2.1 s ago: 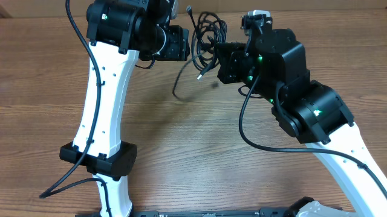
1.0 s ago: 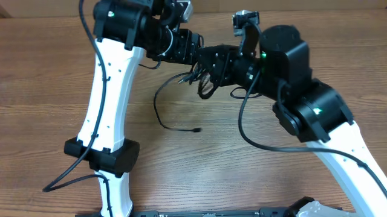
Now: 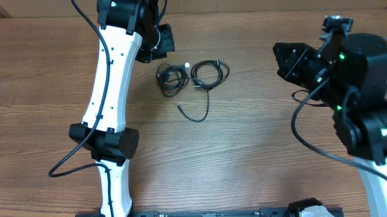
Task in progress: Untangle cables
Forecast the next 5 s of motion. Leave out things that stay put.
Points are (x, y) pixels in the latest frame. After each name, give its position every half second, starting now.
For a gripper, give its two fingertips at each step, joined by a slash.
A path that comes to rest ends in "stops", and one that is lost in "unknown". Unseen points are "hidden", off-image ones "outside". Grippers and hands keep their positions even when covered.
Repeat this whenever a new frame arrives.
robot's left gripper: (164, 55)/(164, 55) (151, 58)/(178, 52) (147, 59)/(179, 52) (139, 58)/(171, 49) stops
robot's right gripper: (278, 53)/(279, 53) (251, 61)/(264, 67) (210, 85)/(235, 90) (203, 95)/(222, 96) (202, 98)/(212, 98) (206, 99)/(206, 99) (196, 102)/(196, 102) (180, 93)/(196, 94) (215, 67)/(238, 77) (223, 59)/(242, 67) (217, 71)/(230, 77)

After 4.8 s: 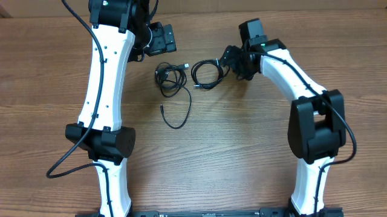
black cable with slim silver plugs: (209, 74) (209, 74) (205, 77) (221, 52) (214, 71) (213, 82) (216, 89) (214, 96) (208, 102) stops
robot's left gripper: (139, 58)/(171, 49) (139, 58)/(171, 49) (139, 58)/(171, 49) (139, 58)/(171, 49) (140, 57)/(171, 48) (177, 61)/(202, 53) (178, 63)/(214, 65) (124, 99)/(166, 96) (137, 107)/(175, 100) (161, 97)/(192, 96) (169, 104)/(197, 103)
robot's right gripper: (221, 64)/(236, 72) (220, 74)/(226, 78) (221, 75)/(221, 75) (231, 45)/(231, 45) (221, 63)/(221, 63) (220, 73)/(220, 73) (229, 79)/(229, 79) (226, 78)/(226, 78) (213, 79)/(213, 79) (210, 81)/(210, 81) (209, 75)/(209, 75)

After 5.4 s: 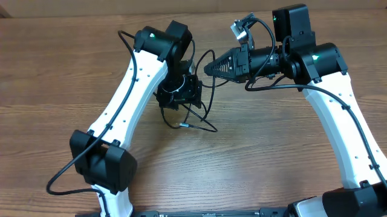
black cable with slim silver plugs: (204, 101) (202, 101) (201, 99) (204, 88) (233, 107) (227, 97) (223, 92) (224, 92) (225, 92) (227, 92) (229, 92)
robot's left gripper: (180, 109)/(200, 107) (180, 102)/(180, 102) (157, 96)/(157, 96) (174, 72)/(174, 72) (163, 75)/(185, 70) (170, 93)/(181, 91) (178, 112)/(207, 118) (182, 104)/(208, 122) (196, 96)/(208, 117) (204, 104)/(209, 112) (210, 112)/(210, 112)
robot's right gripper: (209, 75)/(209, 75) (211, 76)/(211, 76) (238, 78)/(238, 78) (258, 75)/(258, 75) (256, 76)/(256, 76) (238, 67)/(238, 67) (237, 61)/(237, 61) (237, 63)/(237, 63) stops

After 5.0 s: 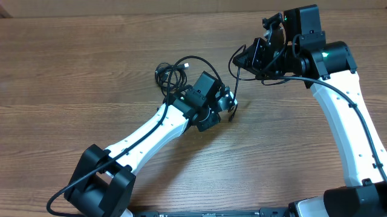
black cable with slim silver plugs: (229, 92) (234, 82) (231, 76) (228, 90) (253, 80) (278, 71) (292, 77) (274, 69) (293, 25) (325, 49) (310, 53)
robot's left gripper: (210, 112)/(210, 112) (217, 87)/(217, 87) (204, 65)/(204, 66) (191, 71)/(203, 74) (178, 85)/(212, 94) (177, 88)/(211, 97) (177, 89)/(211, 98) (177, 89)/(211, 98) (178, 92)/(211, 101) (180, 93)/(213, 102) (181, 94)/(213, 103)
robot's right gripper: (237, 64)/(237, 64) (247, 64)/(247, 64) (258, 62)/(258, 62) (259, 62)/(259, 62) (298, 39)/(298, 39) (367, 7)/(367, 7) (318, 38)/(318, 38) (324, 14)/(324, 14) outside outside/(358, 14) (336, 23)/(357, 45)

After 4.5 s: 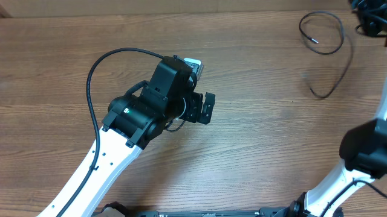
black cable with slim silver plugs: (325, 49) (310, 53) (310, 53) (310, 53) (310, 53) (309, 52) (309, 52) (309, 52) (309, 52) (306, 43) (302, 36)
robot's right gripper: outside/(358, 14) (336, 23)/(357, 45) (321, 47)/(344, 67) (297, 50)/(314, 71) (304, 30)/(313, 56) (308, 44)/(310, 48) outside/(309, 1) (306, 31)/(319, 50) (309, 36)/(315, 59) (301, 49)/(301, 49) (298, 9)/(298, 10)

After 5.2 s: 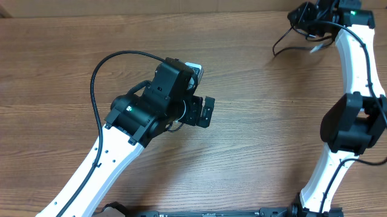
black cable with slim silver plugs: (301, 36) (298, 45) (296, 45) (289, 32) (287, 36) (292, 46) (294, 51) (294, 55) stops
robot's right gripper: (289, 21)/(297, 24) (292, 41)/(308, 54) (284, 49)/(291, 55) (271, 27)/(271, 27) (269, 39)/(269, 39) (293, 51)/(303, 61) (300, 64)/(317, 82) (302, 70)/(321, 88) (316, 50)/(335, 72) (331, 70)/(354, 91) (336, 86)/(358, 107)

